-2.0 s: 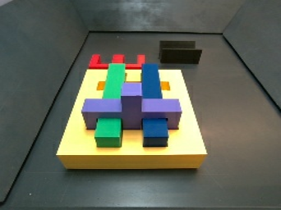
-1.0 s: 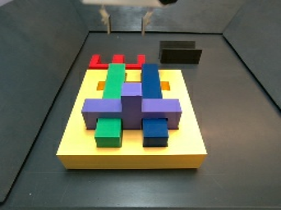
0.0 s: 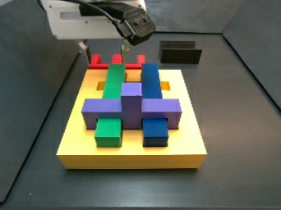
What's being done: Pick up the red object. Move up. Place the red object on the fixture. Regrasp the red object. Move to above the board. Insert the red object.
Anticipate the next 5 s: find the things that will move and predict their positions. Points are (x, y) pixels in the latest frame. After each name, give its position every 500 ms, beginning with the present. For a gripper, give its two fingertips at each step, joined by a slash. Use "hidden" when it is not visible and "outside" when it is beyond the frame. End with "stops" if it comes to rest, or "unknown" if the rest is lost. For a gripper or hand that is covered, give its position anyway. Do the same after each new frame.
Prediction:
red three-pronged block: (117, 66) (117, 66) (117, 66) (116, 66) (112, 66) (109, 67) (109, 65) (110, 56) (116, 41) (133, 27) (147, 22)
robot gripper: (90, 64)/(123, 64) (94, 71)/(126, 71) (96, 75)/(126, 74) (98, 78)/(126, 77) (101, 76)/(119, 76) (101, 75)/(115, 75) (101, 74)/(115, 74) (101, 65)/(116, 66) (108, 50)/(122, 50) (125, 35)/(140, 34) (140, 28)/(155, 27)

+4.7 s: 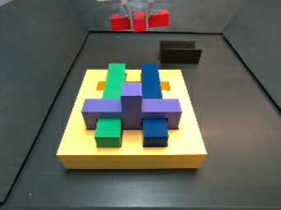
red three-pronged block: (140, 21) (152, 23) (163, 25) (174, 26) (180, 33) (184, 39) (185, 43) stops
robot gripper: (132, 29)/(147, 28) (146, 27)/(160, 27) (159, 25)/(173, 25) (171, 24)/(186, 24) (179, 30)/(193, 31) (184, 37)/(197, 38) (184, 41)/(197, 42) (182, 35)/(203, 36) (180, 27)/(209, 28) (179, 28)/(208, 28) (177, 27)/(206, 28)

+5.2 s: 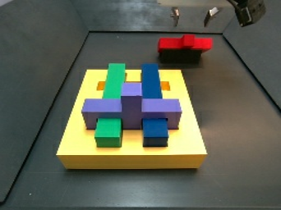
robot gripper: (175, 27)/(205, 27) (173, 28)/(203, 28) (172, 38)/(201, 38) (175, 40)/(198, 40) (178, 41)/(195, 41) (181, 42)/(194, 42) (182, 40)/(195, 40) outside outside outside outside

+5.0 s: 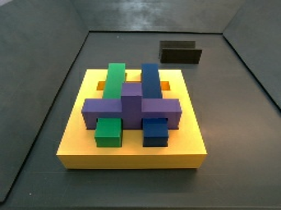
red three-pronged block: hidden hidden hidden hidden (135, 34) (134, 44) (133, 53) (133, 57) (133, 61) (133, 64) (132, 66)
robot gripper: outside outside outside outside (123, 21)/(147, 21) (122, 33)/(145, 33) (122, 43)/(144, 43) (123, 48)/(144, 48) (123, 52)/(145, 52) (123, 55)/(144, 56) (123, 57)/(144, 58)

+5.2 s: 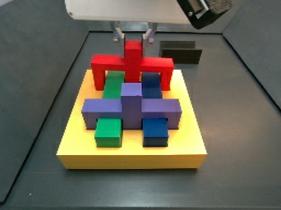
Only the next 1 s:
red three-pronged block: (133, 67) (134, 73) (133, 75)
robot gripper: (123, 58)/(144, 58) (126, 66)/(146, 66) (123, 68)/(142, 68)

